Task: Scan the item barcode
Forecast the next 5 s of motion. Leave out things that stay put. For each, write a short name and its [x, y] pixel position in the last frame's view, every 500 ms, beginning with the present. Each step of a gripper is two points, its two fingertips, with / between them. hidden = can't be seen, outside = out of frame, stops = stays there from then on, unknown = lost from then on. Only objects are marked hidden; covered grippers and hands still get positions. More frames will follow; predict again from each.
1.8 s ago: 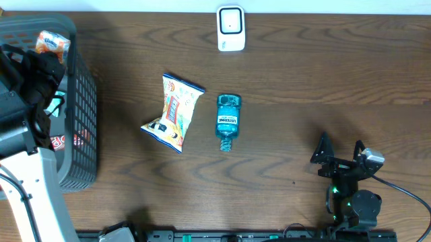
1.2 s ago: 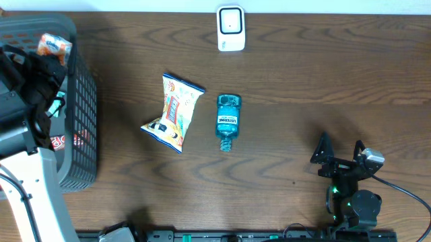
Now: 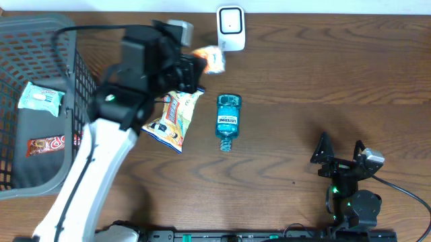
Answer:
small orange tissue pack: [208, 61] [236, 90] [244, 104] [253, 118] [257, 123] stops
robot's left gripper: [204, 63]/[207, 63] [228, 90]/[230, 90] [256, 114]/[259, 115] [246, 114]/[267, 125] [247, 89]/[277, 104] [199, 50]/[240, 60] [100, 30]/[147, 24] [38, 38]/[83, 18] outside/[23, 41] outside/[20, 67] [18, 122]/[38, 92]

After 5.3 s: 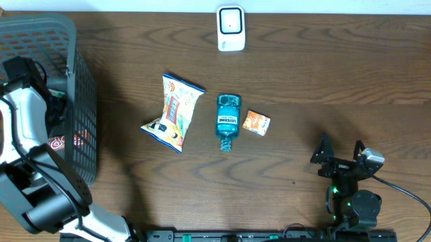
red candy bar: [57, 143] [57, 143] [55, 139] [77, 118] [148, 65] [204, 46] [238, 77] [272, 109] [279, 115] stops
robot's left gripper: [37, 144]/[52, 115] [55, 152]/[68, 124] [65, 141]/[65, 139] [30, 105]/[30, 104] [64, 21]/[65, 20] [245, 58]/[246, 58] [286, 104]/[287, 104] [272, 105]/[297, 109] [171, 17]/[211, 19] [19, 104]/[29, 68] [42, 121]/[49, 91]

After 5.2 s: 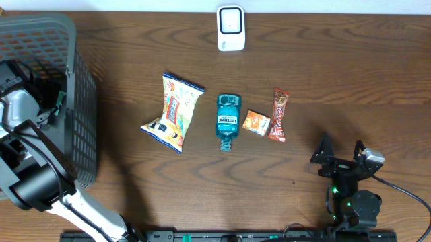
light teal wipes pack: [42, 99] [42, 98] [1, 46] [164, 55] [199, 90] [200, 111] stops
robot's left gripper: [44, 120]/[53, 91] [47, 107]/[49, 104] [2, 48]/[4, 45] [181, 60]/[184, 61] [192, 103]/[195, 104] [181, 108]/[207, 108] [156, 16]/[197, 26] [66, 21]/[128, 28] [26, 76]/[98, 78] outside/[62, 155] outside/[51, 207]

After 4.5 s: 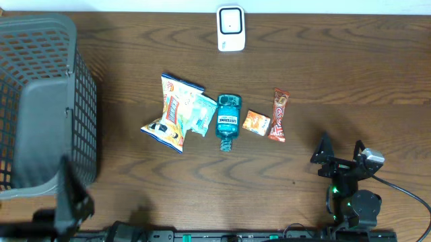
red candy bar: [279, 115] [279, 115] [279, 115] [279, 115] [279, 115] [279, 115] [279, 115] [279, 115] [286, 115] stops
robot's left gripper: outside/[62, 155] outside/[51, 207] outside/[68, 207] outside/[60, 211] [25, 169]/[84, 155] [55, 152]/[104, 142] [70, 148]/[117, 141] stops
robot's right gripper: [325, 132]/[356, 140] [325, 132]/[356, 140] [325, 132]/[357, 140] [305, 137]/[332, 136] [282, 156]/[301, 144] [282, 132]/[308, 130] [246, 113]/[263, 113] [247, 118]/[266, 124] [262, 120]/[283, 130] [259, 114]/[275, 124] [254, 121]/[257, 123]

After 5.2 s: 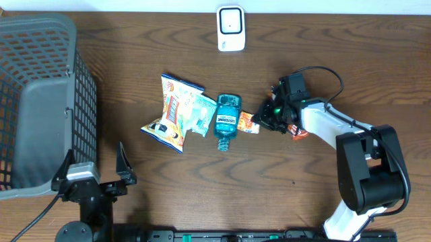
small orange tissue pack: [249, 122] [266, 153] [269, 165] [269, 168] [268, 170] [268, 171] [265, 149] [242, 84] [234, 31] [234, 8] [228, 12]
red candy bar: [288, 114] [293, 124] [297, 129] stops
robot's left gripper: [73, 149]/[119, 143] [75, 151]/[120, 145] [85, 161]/[127, 156] [86, 159]/[129, 154] [114, 136]/[152, 140] [124, 144]/[159, 148] [126, 151]/[160, 155] stops
robot's right gripper: [255, 122]/[255, 122] [274, 152]/[274, 152] [274, 168]/[274, 168] [273, 169]/[273, 169] [276, 169]/[276, 169] [275, 169]/[275, 169] [270, 154]/[270, 154] [250, 75]/[250, 75] [240, 27]/[240, 27] [242, 5]/[242, 5] [235, 8]/[235, 8]

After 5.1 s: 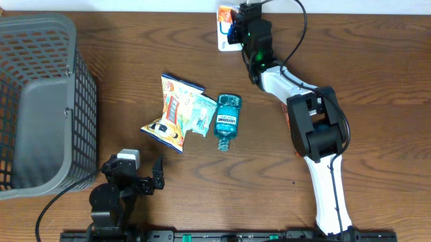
small orange tissue pack: [227, 14] hidden hidden [430, 114] [430, 121] stops
red candy bar: [297, 129] [297, 129] [297, 129] [297, 129] [297, 129] [297, 129] [297, 129] [297, 129] [299, 129] [272, 130] [238, 131]
robot's right gripper: [235, 12]/[235, 12] outside outside outside [394, 15]/[425, 27] [271, 88]/[303, 82] [283, 118]/[298, 115] [290, 128]/[301, 126] [298, 129]/[298, 129] [269, 140]/[269, 140] [227, 135]/[227, 135]

